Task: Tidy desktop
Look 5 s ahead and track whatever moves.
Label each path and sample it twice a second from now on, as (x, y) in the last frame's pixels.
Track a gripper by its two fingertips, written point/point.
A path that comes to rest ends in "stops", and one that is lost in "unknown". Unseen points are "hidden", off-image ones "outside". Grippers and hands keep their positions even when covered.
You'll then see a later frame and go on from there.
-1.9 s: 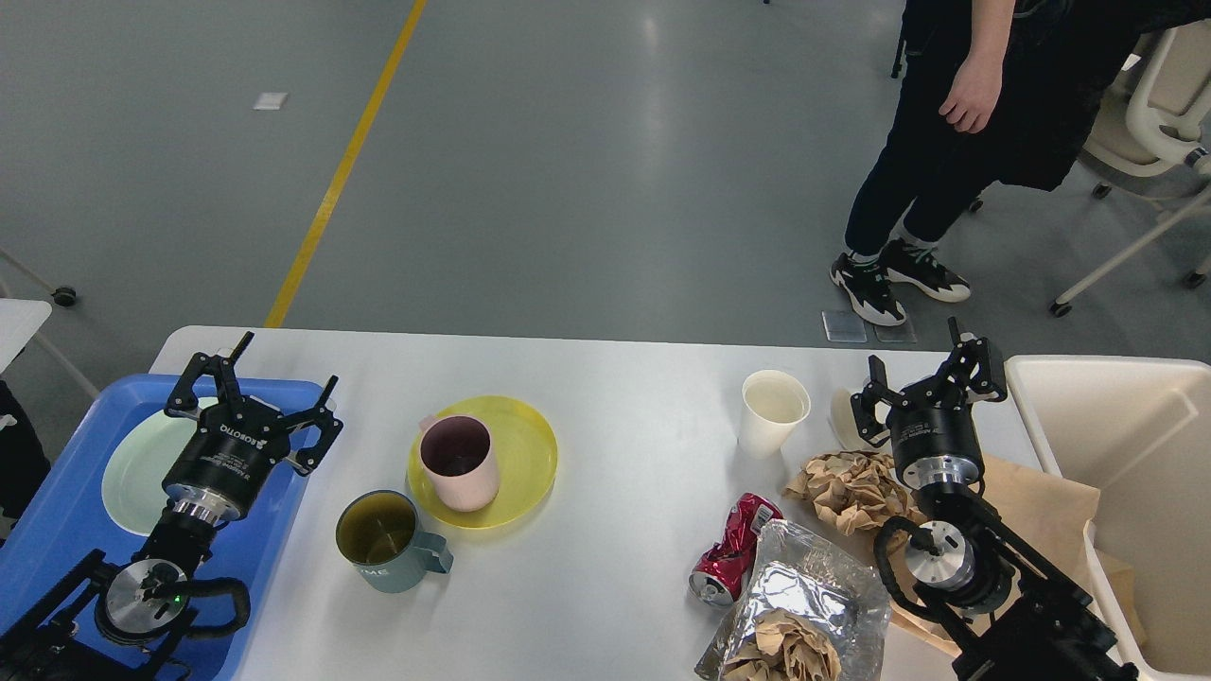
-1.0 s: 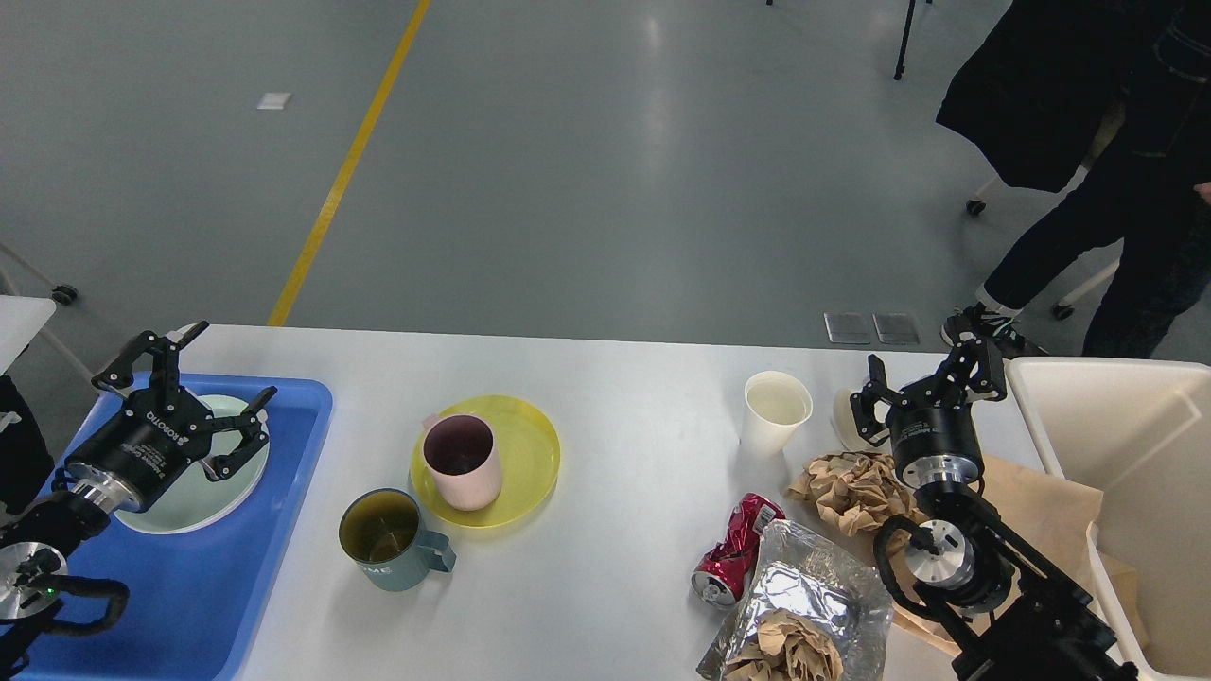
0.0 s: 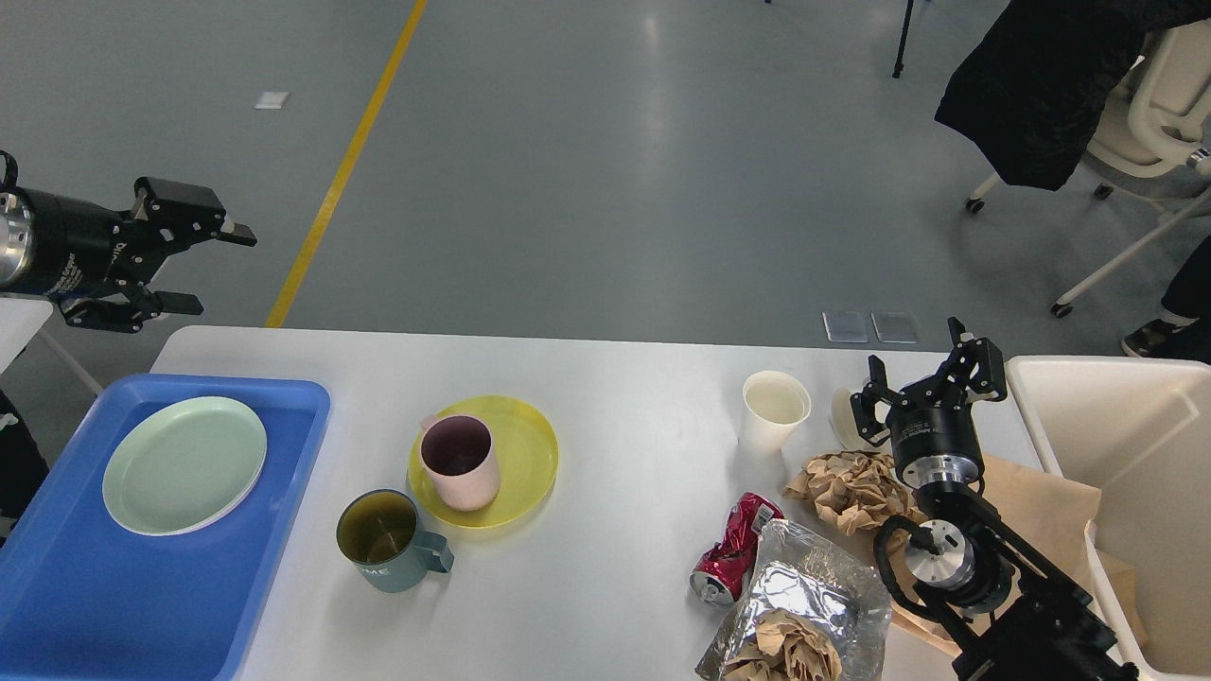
teal mug: (390, 541) (390, 541) (390, 541) (390, 541) (390, 541) (390, 541) (390, 541) (392, 541) (381, 512) (363, 477) (340, 421)
robot's left gripper: (248, 243)/(203, 307) (417, 260)/(318, 263) (480, 329)/(359, 333) (411, 407)/(299, 425) (369, 518)/(282, 550) (348, 528)/(267, 560) (376, 524)/(310, 553) (381, 547)/(362, 556) (356, 570)/(356, 570) (307, 550)/(307, 550) (299, 438)/(298, 438)

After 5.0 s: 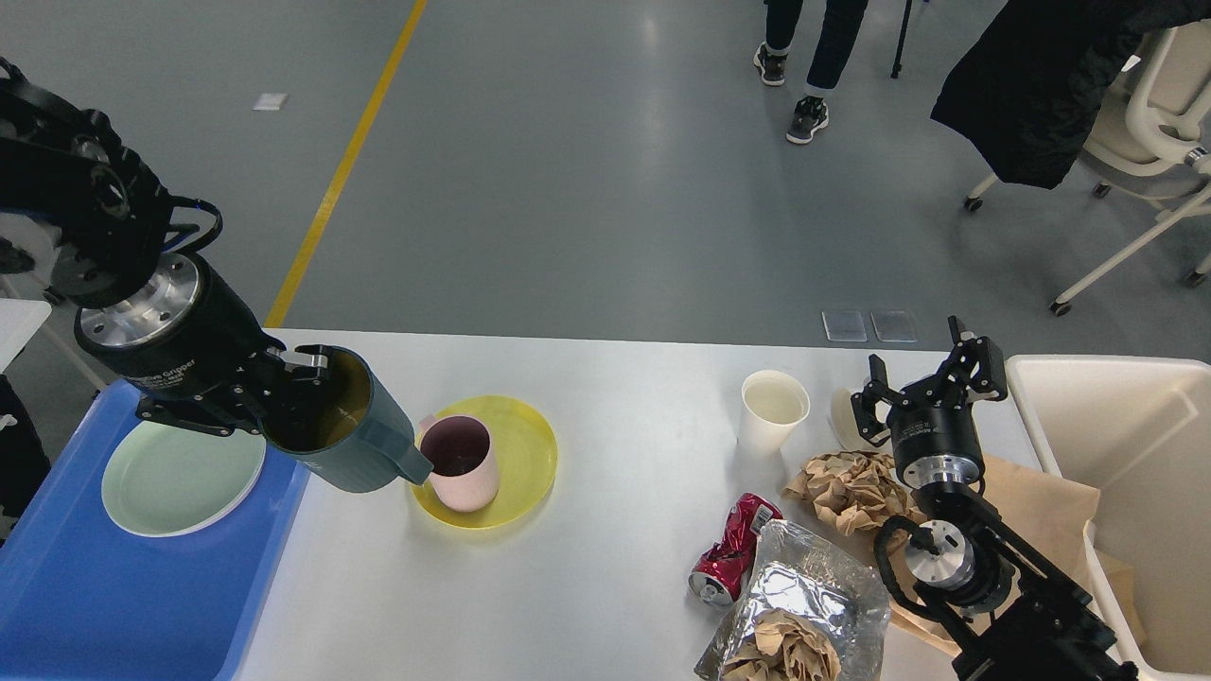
teal mug: (342, 420) (196, 470) (50, 520) (26, 551) (30, 583) (34, 607) stops
robot's left gripper: (299, 439)/(298, 439) (210, 438)/(208, 438) outside outside outside outside outside (33, 463)/outside (336, 328)/(231, 344) (427, 341)/(324, 355) (403, 408)/(318, 427)

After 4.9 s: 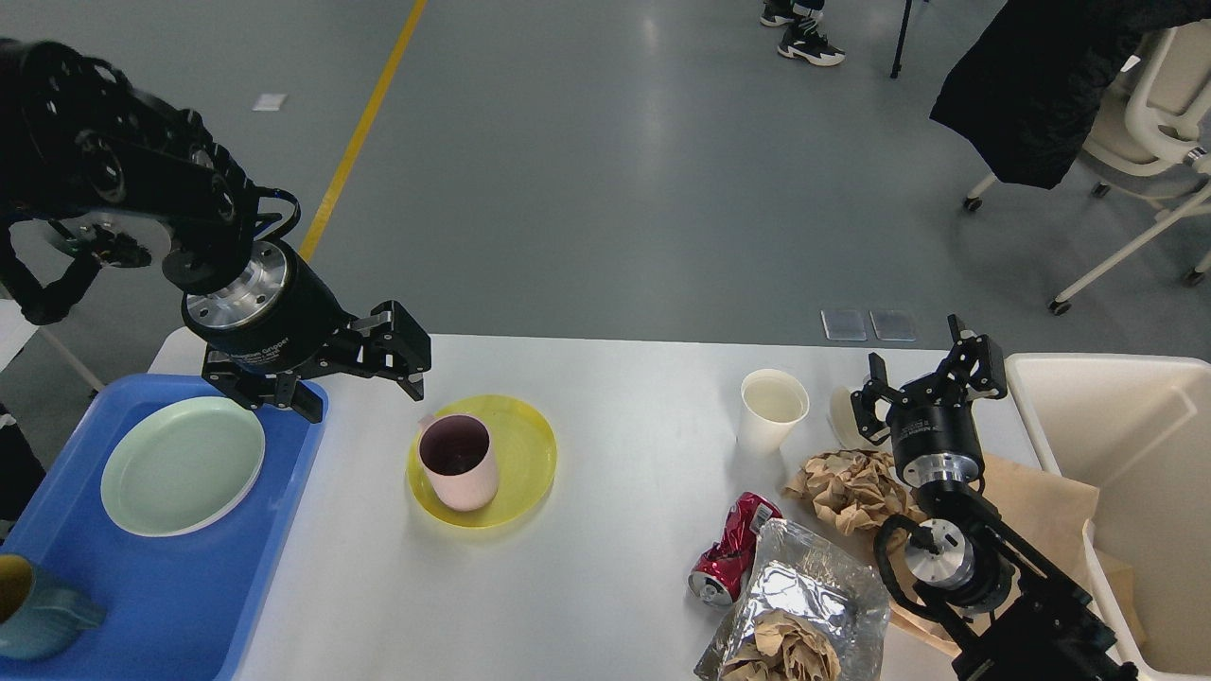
pink mug: (458, 463) (458, 463) (458, 463) (458, 463) (458, 463) (459, 461) (460, 459) (443, 441) (375, 408) (278, 407) (208, 476)
robot's left gripper: (412, 393)/(322, 412) (421, 433)/(350, 465) (452, 437)/(389, 471) (470, 444)/(407, 476) (467, 459)/(416, 487) (431, 464)/(401, 480) (425, 473)/(425, 473) (423, 452)/(423, 452) (334, 432)/(334, 432) (226, 395)/(226, 395) (104, 487)/(104, 487)

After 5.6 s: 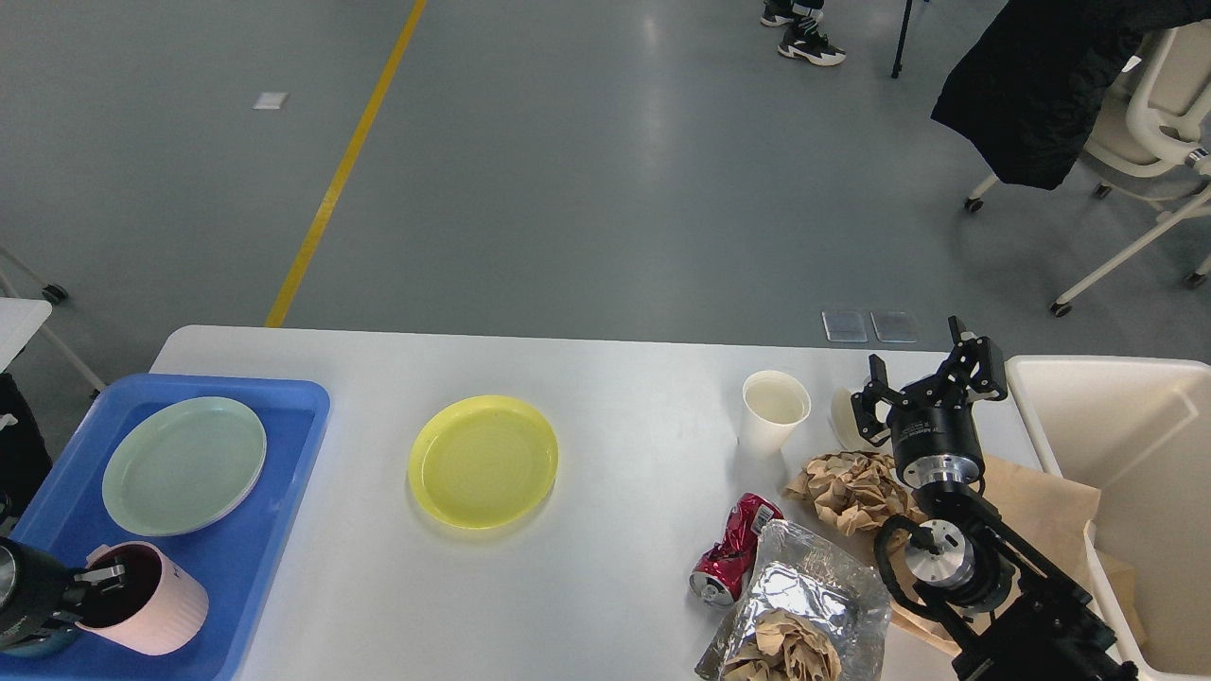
robot's left gripper: (98, 617)/(98, 617) (122, 604)/(75, 626) (139, 597)/(42, 643) (46, 469)/outside (215, 276)/(77, 282) (342, 295)/(214, 294) (381, 404)/(280, 422) (437, 442)/(366, 478) (434, 458)/(374, 507) (454, 465)/(408, 519) (444, 482)/(419, 515)

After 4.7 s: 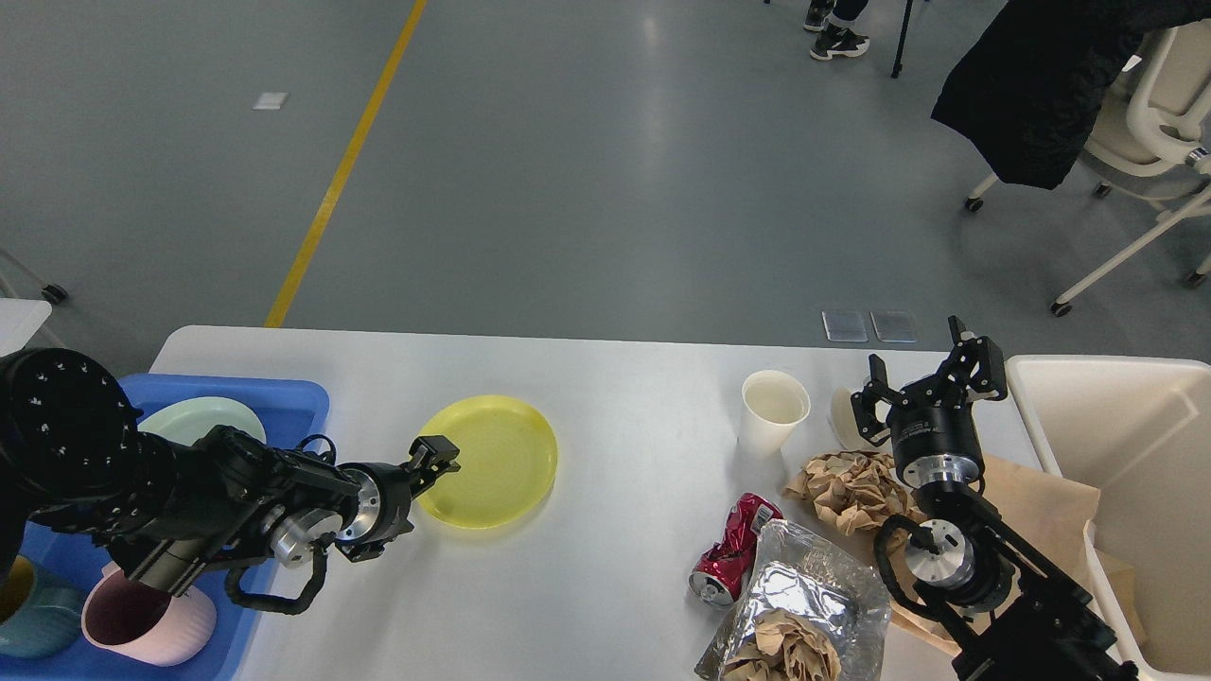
yellow plate: (482, 462) (482, 462) (482, 462) (482, 462) (482, 452) (453, 409) (397, 352) (148, 365) (118, 438) (160, 442) (176, 450)
robot's left gripper: (447, 467)/(406, 519) (442, 485)/(422, 512) (434, 497)/(422, 513) (429, 510)/(425, 516) (436, 510)/(436, 510) (370, 442)/(370, 442) (291, 387)/(291, 387) (38, 433)/(38, 433) (31, 499)/(31, 499) (94, 499)/(93, 500) (107, 456)/(47, 519)

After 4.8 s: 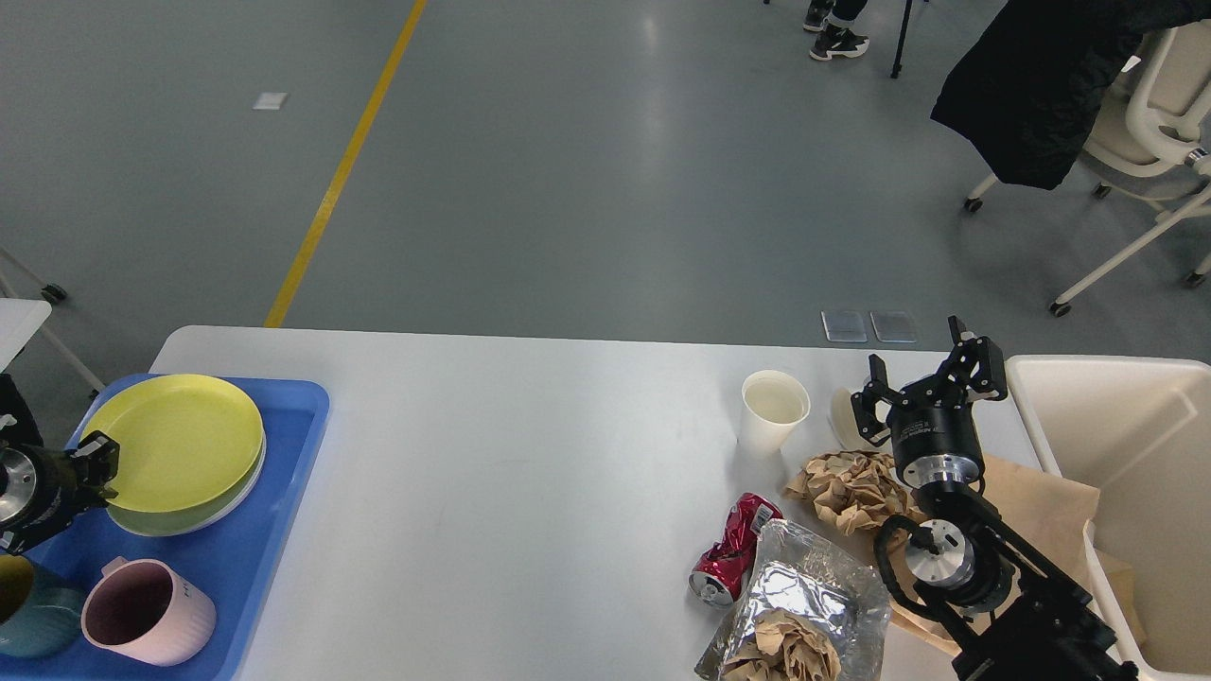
robot's left gripper: (119, 470)/(69, 524) (119, 423)/(61, 486) (95, 186)/(123, 271) (166, 176)/(235, 239) (206, 277)/(286, 322) (230, 308)/(310, 350) (203, 320)/(283, 361) (197, 286)/(283, 322) (221, 322)/(307, 344) stops

